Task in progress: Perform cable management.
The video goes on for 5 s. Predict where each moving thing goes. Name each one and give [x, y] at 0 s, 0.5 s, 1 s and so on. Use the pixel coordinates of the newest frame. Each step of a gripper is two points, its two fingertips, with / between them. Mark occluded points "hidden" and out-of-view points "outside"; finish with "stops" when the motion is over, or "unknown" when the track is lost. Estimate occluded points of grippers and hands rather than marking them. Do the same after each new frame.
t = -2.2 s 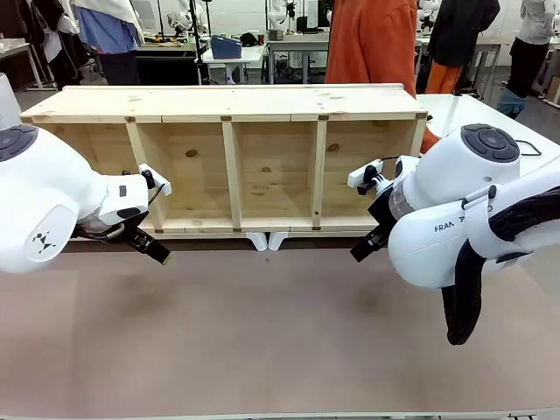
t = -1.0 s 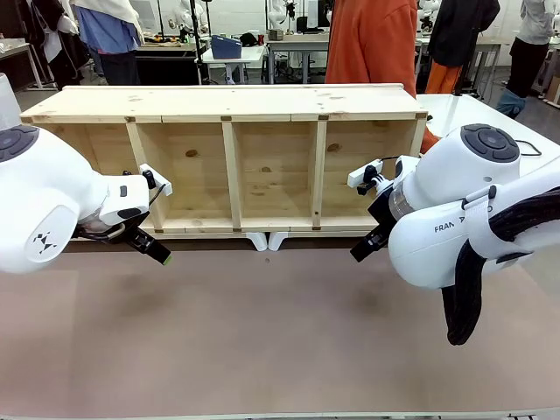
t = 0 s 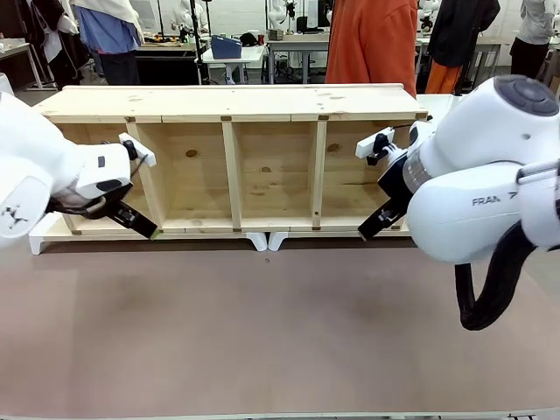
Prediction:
robot's left gripper: [156, 237]/[126, 219] [123, 207]/[88, 189] [92, 163]/[50, 145] [63, 157]/[17, 139] [54, 153]/[7, 135] stops
robot's right gripper: [393, 215]/[362, 236] [415, 189]/[380, 212] [452, 161]/[410, 184] [476, 148]/[428, 171] stops

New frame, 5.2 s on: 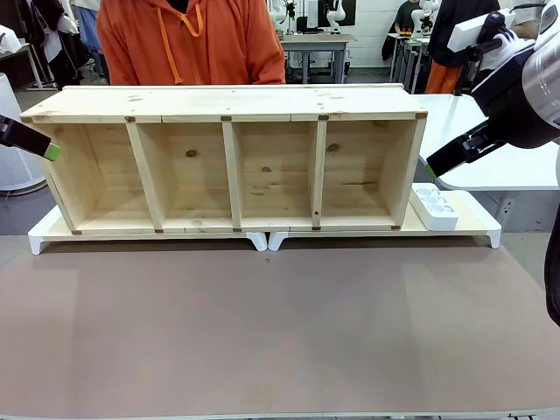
black power cable with plug: hidden [172, 249] [172, 262] [173, 277] [172, 288] [164, 293] stops
robot's right gripper: [479, 148]/[430, 171] [479, 148]/[430, 171] [479, 148]/[430, 171] [479, 148]/[430, 171] [479, 148]/[430, 171] [479, 148]/[430, 171] [479, 148]/[430, 171] [478, 148]/[429, 172] [417, 154]/[377, 182] [348, 163]/[316, 193] [287, 176]/[260, 206]

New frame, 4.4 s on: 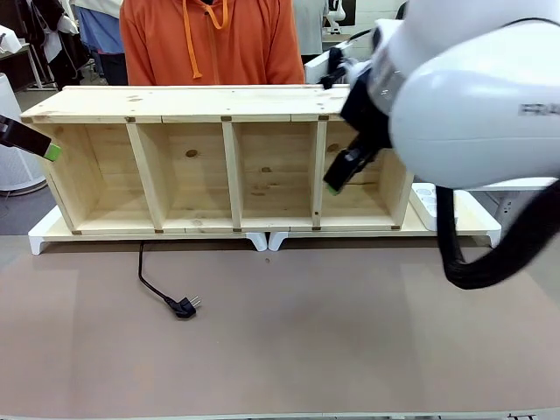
robot's right gripper: [363, 159]/[330, 189] [297, 174]/[270, 204] [249, 195]/[224, 224] [216, 217]/[191, 246] [201, 234]/[178, 264] [187, 254]/[166, 287] [186, 258]/[164, 292] [185, 259]/[163, 293] [207, 258]/[184, 290] [204, 275]/[181, 308] [183, 284]/[159, 316]

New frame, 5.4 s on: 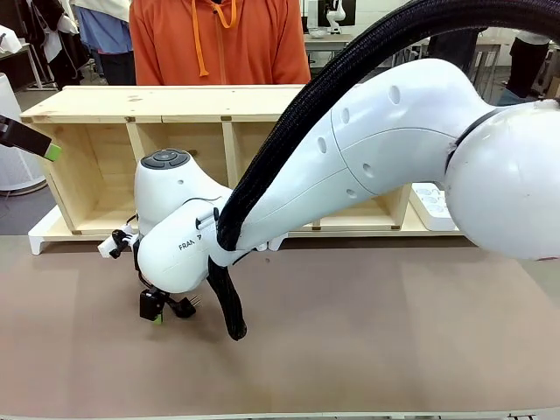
black power cable with plug: [162, 293] [162, 293] [162, 293] [162, 292] [163, 291] [163, 291] [163, 291] [162, 290] [164, 284] [186, 280] [221, 281]
robot's right gripper: [178, 289]/[155, 321] [175, 296]/[161, 317] [169, 303]/[164, 310] [169, 304]/[165, 309] [169, 303]/[166, 308] [169, 303]/[166, 308] [169, 303]/[166, 308] [169, 303]/[166, 308] [167, 294]/[163, 299] [193, 293]/[188, 298] [234, 294]/[229, 299]

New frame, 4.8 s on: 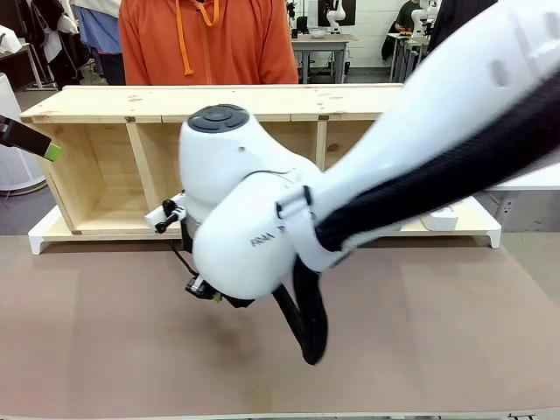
black power cable with plug: [207, 280] [242, 283] [271, 288] [271, 288] [271, 288] [294, 282] [350, 256] [388, 238] [418, 222] [420, 214] [415, 209]
robot's right gripper: [218, 293]/[213, 298] [259, 298]/[254, 303] [288, 306]/[282, 311] [289, 305]/[283, 310] [289, 305]/[283, 310] [299, 298]/[292, 304] [373, 269]/[365, 274] [469, 239]/[460, 243] [535, 223]/[524, 225] [529, 196]/[520, 197] [501, 202]/[492, 203]

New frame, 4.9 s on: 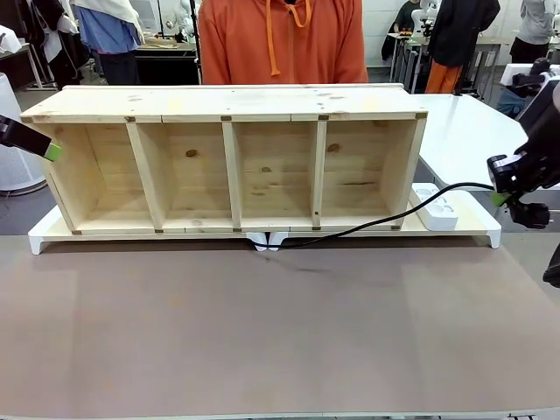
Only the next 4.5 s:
black power cable with plug: [416, 209] [413, 209] [409, 209] [417, 206] [410, 195] [404, 181] [396, 168] [389, 174] [388, 185] [386, 195]
robot's right gripper: [504, 201]/[496, 202] [497, 203]/[489, 204] [497, 203]/[489, 203] [513, 198]/[505, 198] [513, 174]/[505, 175] [508, 144]/[501, 145] [502, 128]/[495, 129] [484, 123]/[478, 124] [474, 130]/[468, 130] [461, 134]/[455, 134]

